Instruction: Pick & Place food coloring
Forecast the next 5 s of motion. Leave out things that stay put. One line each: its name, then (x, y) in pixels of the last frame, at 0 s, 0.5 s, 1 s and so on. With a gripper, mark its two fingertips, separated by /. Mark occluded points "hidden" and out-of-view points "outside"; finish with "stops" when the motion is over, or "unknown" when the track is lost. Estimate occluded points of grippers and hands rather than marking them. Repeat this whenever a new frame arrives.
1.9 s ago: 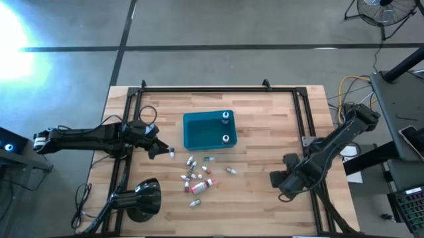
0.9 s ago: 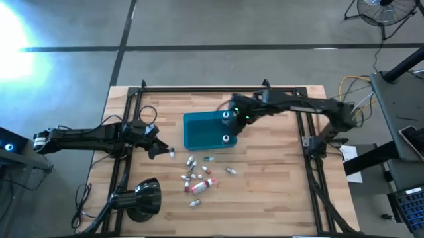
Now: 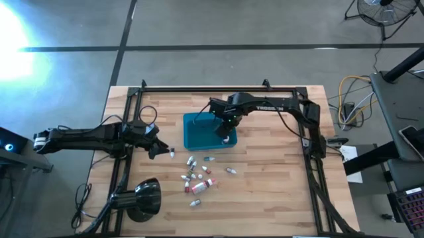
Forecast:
large pink food coloring bottle: (203, 186) (203, 186) (203, 186) (203, 186) (203, 186) (203, 186) (203, 186) (203, 186) (203, 186) (203, 186) (213, 181)
robot's left gripper: (168, 147)/(169, 150) (168, 147)/(169, 150) (168, 141)/(170, 146) (167, 132)/(170, 137) (169, 135)/(172, 136) (173, 143)/(175, 145) stops
robot's right gripper: (227, 129)/(231, 125) (227, 124)/(234, 117) (232, 122)/(239, 114) (241, 134)/(247, 125) (249, 143)/(255, 134) (246, 155)/(250, 146) (229, 178)/(226, 168) (212, 189)/(209, 179) (212, 187)/(208, 178) (211, 188)/(209, 181) (222, 183)/(221, 179)

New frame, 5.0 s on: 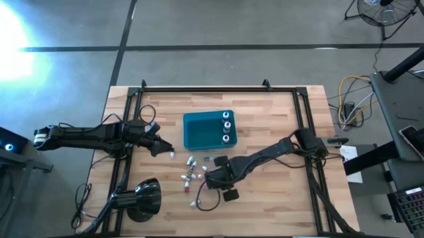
large pink food coloring bottle: (213, 181) (257, 189) (275, 197) (283, 203) (282, 202) (282, 206) (286, 210) stops
robot's right gripper: (222, 183)/(221, 179) (260, 194)/(263, 190) (277, 201)/(281, 197) (284, 207)/(289, 203) (282, 204)/(287, 199) (280, 206)/(285, 199) (285, 214)/(290, 207) (274, 203)/(280, 197) (277, 209)/(286, 209) (280, 200)/(289, 200) (286, 208)/(296, 208)

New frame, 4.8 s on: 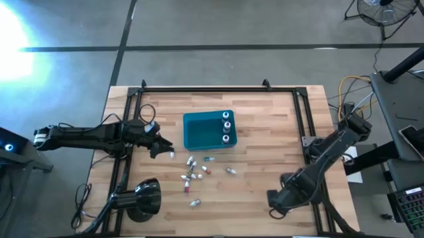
large pink food coloring bottle: (286, 210) hidden hidden hidden hidden hidden hidden hidden hidden (222, 123) (222, 123)
robot's right gripper: (287, 206)/(296, 205) (286, 210)/(295, 209) (286, 211)/(292, 211) (287, 211)/(291, 210) (282, 209)/(293, 208) (284, 206)/(291, 205) (284, 206)/(289, 206) (256, 172)/(261, 170) (226, 137)/(229, 134) (223, 124)/(226, 121) (222, 120)/(224, 117)

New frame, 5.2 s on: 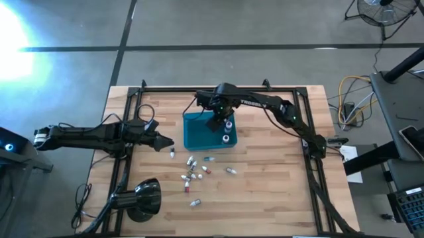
small brownish dropper bottle: (231, 171) (231, 171) (231, 171) (231, 171) hidden hidden hidden hidden (201, 123) stops
robot's left gripper: (172, 140)/(174, 142) (172, 140)/(174, 142) (172, 140)/(174, 142) (172, 140)/(174, 142) (172, 140)/(174, 143) (172, 140)/(174, 143) (172, 140)/(174, 143) (172, 140)/(174, 143) (166, 151)/(169, 153) (164, 154)/(170, 154) (168, 154)/(174, 154)
robot's right gripper: (222, 122)/(225, 119) (221, 123)/(225, 118) (221, 120)/(226, 114) (231, 147)/(233, 138) (234, 176)/(236, 167) (231, 176)/(233, 169) (230, 171)/(231, 169) (205, 135)/(207, 131) (224, 138)/(227, 127) (244, 139)/(252, 133) (258, 135)/(267, 131)

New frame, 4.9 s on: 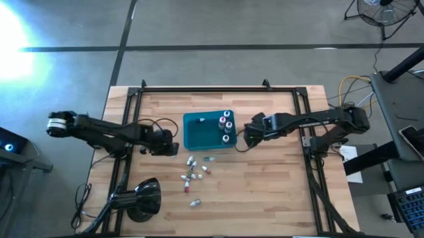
robot's left gripper: (168, 154)/(173, 154) (169, 153)/(174, 153) (172, 150)/(175, 150) (170, 152)/(174, 152) (174, 149)/(178, 150) (176, 154)/(180, 153) stops
robot's right gripper: (256, 136)/(264, 131) (265, 133)/(274, 130) stops

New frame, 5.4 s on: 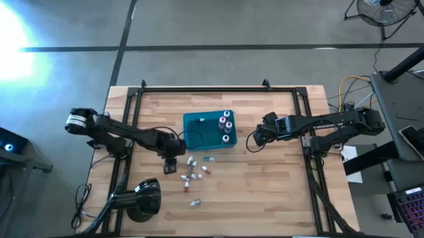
small gray dropper bottle: (190, 160) (190, 160) (190, 160) (190, 160) (190, 160) hidden hidden hidden hidden (184, 164) (181, 167)
robot's left gripper: (176, 157)/(176, 162) (176, 157)/(176, 161) (176, 158)/(176, 159) (184, 147)/(184, 147) (197, 124)/(199, 130) (185, 145)/(188, 152) (185, 154)/(191, 157) (188, 155)/(194, 158) (189, 157)/(193, 159) (189, 160)/(189, 160) (186, 160)/(188, 162)

